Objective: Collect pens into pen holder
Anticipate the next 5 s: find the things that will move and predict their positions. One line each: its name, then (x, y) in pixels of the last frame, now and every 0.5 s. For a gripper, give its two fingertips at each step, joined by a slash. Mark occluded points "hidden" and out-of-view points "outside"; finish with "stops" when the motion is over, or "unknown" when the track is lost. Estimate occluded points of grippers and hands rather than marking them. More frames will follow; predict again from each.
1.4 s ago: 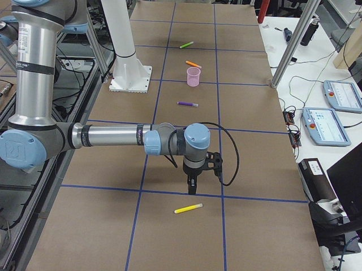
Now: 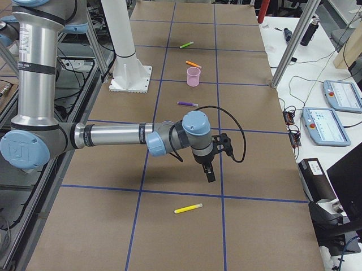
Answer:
yellow pen: (188, 208) (188, 208) (188, 208) (188, 208) (188, 208) (188, 208) (188, 208) (188, 208) (188, 208) (197, 188) (211, 155)
robot's right gripper: (205, 162)/(210, 180) (209, 174)/(216, 192) (204, 189)/(209, 208) (200, 192)/(204, 209) (197, 198)/(200, 211) (195, 202)/(197, 212) (195, 203)/(197, 211) (195, 204)/(196, 212) (195, 204)/(196, 211) (198, 201)/(199, 204) (225, 166)/(226, 169)

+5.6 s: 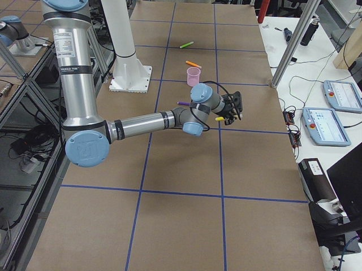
yellow pen: (227, 117) (217, 90) (208, 66) (202, 70) (197, 73) (194, 76) (194, 76) hidden hidden hidden hidden
robot's left gripper: outside outside/(213, 3) (219, 0)/(213, 4) (219, 1)/(213, 5) (219, 1)/(213, 5) (219, 1)/(213, 5) (218, 1)/(213, 5) (219, 1)/(214, 5) (216, 12)/(214, 16) (202, 26)/(204, 30) (191, 33)/(195, 37)
robot's right gripper: (235, 115)/(235, 118) (225, 84)/(225, 87) (212, 64)/(212, 66) (207, 63)/(207, 65) (204, 64)/(204, 67) (205, 59)/(205, 69) (211, 72)/(210, 82) (207, 85)/(207, 95) (214, 88)/(214, 99) (224, 94)/(227, 106) (229, 99)/(233, 113)

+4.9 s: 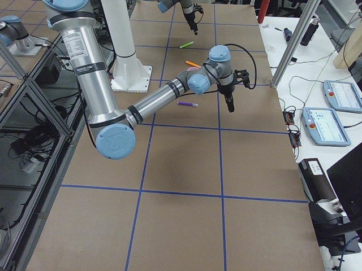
green pen: (187, 45) (187, 45) (187, 45) (187, 45) (191, 43) (194, 41) (198, 47) (201, 53) (204, 58) hidden hidden
robot's left gripper: (192, 31)/(196, 36) (188, 36)/(193, 41) (188, 41)/(193, 46) (190, 45)/(191, 46) (190, 44)/(191, 45) (199, 40)/(199, 40) (208, 41)/(208, 42) (207, 46)/(206, 47) (207, 58)/(205, 59) (201, 63)/(199, 64) (200, 64)/(197, 65)

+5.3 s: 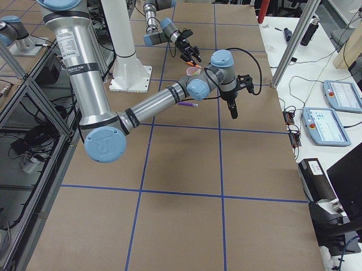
robot's left gripper: (201, 62)/(196, 66) (202, 56)/(194, 60) (208, 53)/(202, 59) (209, 33)/(204, 40) (209, 28)/(203, 35) stops
robot's right gripper: (231, 104)/(235, 118) (231, 100)/(234, 114) (227, 93)/(227, 107) (218, 91)/(217, 103) (204, 94)/(203, 104) (195, 98)/(195, 105) (195, 101)/(194, 107) stops

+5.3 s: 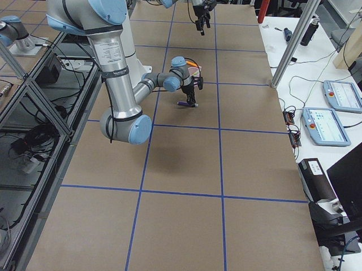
purple pen: (188, 104) (188, 104) (188, 104) (193, 98) (202, 87) (206, 77) (202, 69) hidden hidden hidden hidden
robot's left gripper: (209, 29)/(203, 36) (209, 29)/(203, 36) (209, 29)/(203, 36) (209, 29)/(203, 36) (209, 30)/(204, 37) (210, 32)/(205, 39) (211, 34)/(205, 41) (211, 34)/(206, 42) (211, 35)/(205, 42) (209, 37)/(204, 44) (205, 48)/(200, 55)
robot's right gripper: (194, 103)/(194, 107) (194, 104)/(194, 107) (194, 104)/(193, 107) (195, 102)/(194, 104) (207, 89)/(207, 91) (214, 76)/(213, 78) (209, 67)/(208, 69) (202, 67)/(202, 69) (202, 65)/(200, 72) (209, 65)/(205, 76) (220, 74)/(217, 85)

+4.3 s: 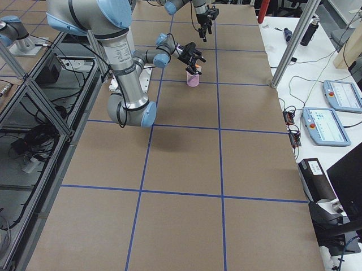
robot's left gripper: (210, 35)/(205, 43) (206, 44)/(201, 51) (205, 55)/(201, 62) (200, 62)/(196, 68) (198, 65)/(196, 68) (198, 65)/(196, 69) (198, 66)/(196, 69) (198, 66)/(196, 69) (198, 66)/(197, 68) (199, 63)/(198, 64) (204, 56)/(203, 56)
robot's right gripper: (205, 63)/(202, 74) (218, 71)/(214, 81) (222, 81)/(220, 92) (223, 89)/(224, 101) (224, 95)/(226, 107) (223, 95)/(226, 107) (223, 96)/(225, 108) (223, 96)/(226, 108) (224, 96)/(226, 108) (226, 97)/(228, 110) (229, 100)/(232, 113)

